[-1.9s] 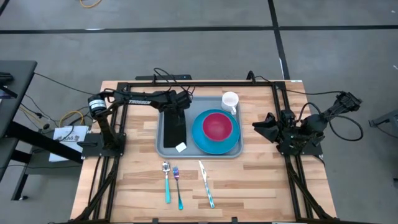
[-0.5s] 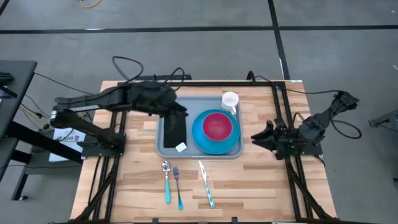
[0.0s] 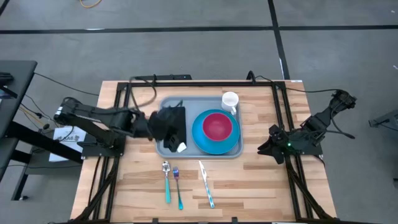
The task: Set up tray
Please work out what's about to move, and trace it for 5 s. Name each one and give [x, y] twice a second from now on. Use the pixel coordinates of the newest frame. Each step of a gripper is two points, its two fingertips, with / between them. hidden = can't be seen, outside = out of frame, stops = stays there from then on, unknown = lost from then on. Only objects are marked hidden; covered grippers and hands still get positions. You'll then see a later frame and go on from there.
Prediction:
iridescent fork with teal handle: [178, 187] [178, 187] [178, 187] [178, 187] [178, 187] [177, 187] [178, 187] [181, 181] [180, 162] [173, 143] [166, 124]
robot's left gripper: [181, 130]/[184, 133] [178, 163]/[182, 164] [177, 178]/[181, 179] [177, 187]/[181, 188] [177, 190]/[182, 190] [178, 188]/[181, 189] [180, 188]/[180, 188] [182, 186]/[182, 186] [176, 151]/[176, 151] [169, 131]/[169, 131] [167, 125]/[167, 125]

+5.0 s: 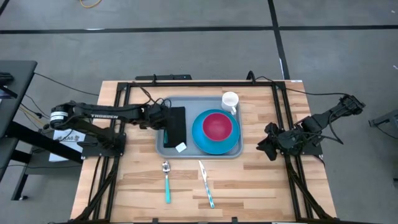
robot's left gripper: [167, 125]/[167, 125] [169, 125]/[169, 125] [169, 125]/[170, 125] [168, 124]/[171, 124] [171, 116]/[174, 117] [179, 162]/[181, 162] [171, 180]/[174, 180] [161, 183]/[165, 183] [161, 183]/[169, 183] [164, 187]/[171, 187] [168, 187]/[169, 187]

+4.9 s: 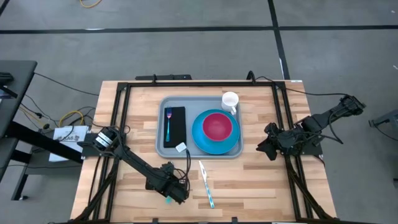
spoon with teal handle: [169, 182] [172, 182] hidden [169, 126] [171, 122] stops
robot's left gripper: [168, 187]/[170, 187] [170, 186]/[171, 186] [177, 152]/[179, 152] [171, 129]/[173, 129] [172, 124]/[173, 124] [175, 127]/[176, 127] [172, 124]/[177, 124] [175, 117]/[180, 118] [202, 132]/[206, 134] [206, 172]/[210, 173] [208, 187]/[212, 188]

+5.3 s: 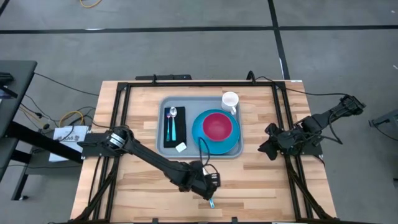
knife with blue patterned handle: [206, 184] [206, 184] [206, 184] [207, 184] [208, 184] [208, 184] [207, 184] [204, 183] [201, 182] [196, 182] [194, 182]
robot's left gripper: [205, 185]/[210, 184] [208, 188]/[213, 187] [205, 188]/[210, 187] [206, 192]/[210, 191] [206, 191]/[211, 190] [207, 190]/[211, 189] [209, 189]/[210, 189] [207, 190]/[207, 190] [200, 187]/[200, 187] [196, 187]/[196, 187] [195, 187]/[197, 187]

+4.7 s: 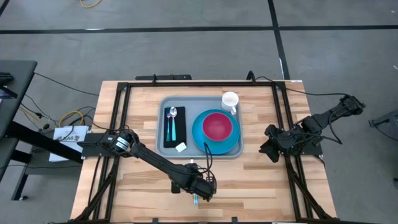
knife with blue patterned handle: [194, 182] [194, 182] [194, 182] [194, 182] [194, 183] [193, 185] [192, 170] [187, 142] [182, 123] stops
robot's left gripper: [197, 188]/[197, 187] [192, 187]/[197, 187] [191, 189]/[198, 188] [192, 193]/[198, 192] [194, 192]/[195, 192] [193, 196]/[194, 196] [191, 183]/[192, 183] [193, 150]/[193, 151] [182, 132]/[182, 132] [179, 131]/[180, 131] [181, 128]/[181, 128]

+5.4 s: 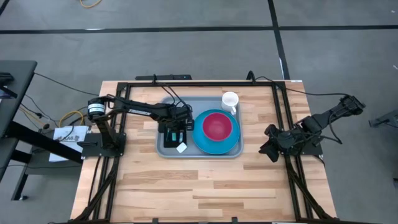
robot's left gripper: [182, 131]/[183, 131] [181, 131]/[182, 131] [181, 130]/[185, 130] [192, 124]/[195, 124] [206, 102]/[210, 102] [209, 97]/[213, 97] [209, 106]/[213, 107] [213, 114]/[217, 115] [200, 126]/[201, 132] [158, 139]/[156, 145] [135, 135]/[132, 139]
robot's right gripper: [259, 152]/[261, 149] [259, 152]/[260, 149] [258, 152]/[260, 149] [264, 149]/[262, 144] [281, 149]/[276, 145] [277, 157]/[272, 152] [263, 165]/[259, 160] [256, 156]/[253, 151] stops

